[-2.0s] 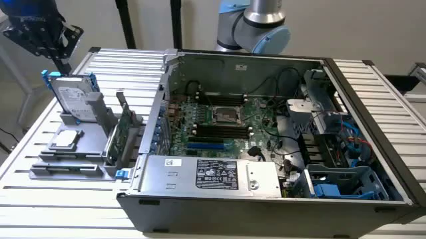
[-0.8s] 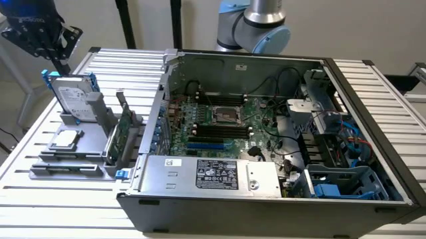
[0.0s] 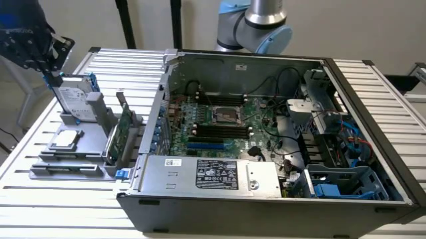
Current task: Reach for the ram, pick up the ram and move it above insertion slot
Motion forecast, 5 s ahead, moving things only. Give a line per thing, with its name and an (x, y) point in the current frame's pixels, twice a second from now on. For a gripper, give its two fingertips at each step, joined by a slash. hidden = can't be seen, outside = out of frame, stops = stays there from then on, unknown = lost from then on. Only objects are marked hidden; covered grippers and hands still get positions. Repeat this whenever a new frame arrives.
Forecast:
gripper: (59, 83)/(59, 83) (54, 91)/(54, 91) (49, 101)/(49, 101) (44, 111)/(44, 111) (44, 113)/(44, 113) (44, 114)/(44, 114) stops

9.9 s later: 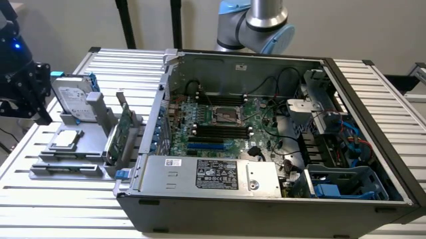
gripper: (45, 123)/(45, 123) (47, 124)/(46, 124) (46, 124)/(45, 125) (47, 122)/(44, 128) (49, 121)/(42, 134) (50, 125)/(42, 139) (50, 130)/(42, 143) (50, 134)/(43, 147) (51, 137)/(44, 151) (52, 140)/(45, 154) (55, 143)/(48, 156)

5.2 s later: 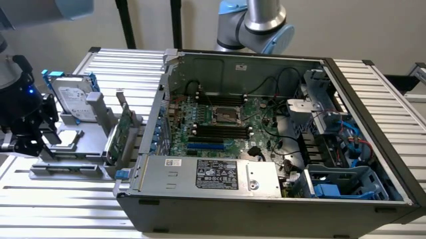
gripper: (55, 144)/(49, 157) (57, 147)/(51, 160) (59, 149)/(53, 162) (61, 152)/(55, 165) (63, 154)/(57, 167) (65, 156)/(59, 169) (67, 159)/(61, 172) (69, 161)/(63, 173) (70, 162)/(65, 174) (71, 162)/(66, 174) (69, 167)/(68, 169)

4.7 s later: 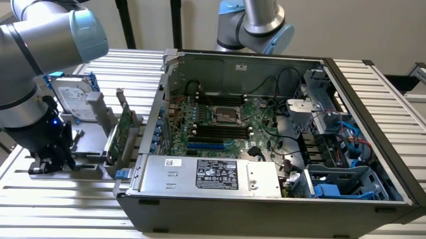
green RAM stick: (65, 169) (65, 168) (65, 168) (65, 167) (64, 166) (63, 165) (61, 161) (58, 156) (58, 150) (61, 143) (65, 137)
gripper: (70, 165)/(68, 171) (69, 167)/(69, 169) (69, 168)/(69, 169) (70, 167)/(69, 169) (70, 167)/(69, 169) (69, 167)/(68, 168) (66, 163)/(66, 164) (62, 157)/(61, 159) (60, 151)/(59, 153) (61, 145)/(61, 146) (66, 138)/(65, 139)

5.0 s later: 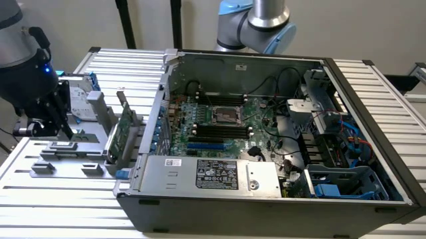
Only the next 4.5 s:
green RAM stick: (65, 137) (70, 129) (75, 121) (81, 113) (92, 107) (103, 102) (114, 96) (130, 96) (146, 96) (155, 96)
gripper: (66, 138)/(65, 139) (72, 130)/(71, 132) (79, 122)/(78, 124) (85, 113)/(84, 115) (94, 104)/(93, 106) (105, 97)/(104, 99) (119, 95)/(118, 97) (133, 95)/(133, 97) (147, 95)/(147, 97) (162, 95)/(162, 97)

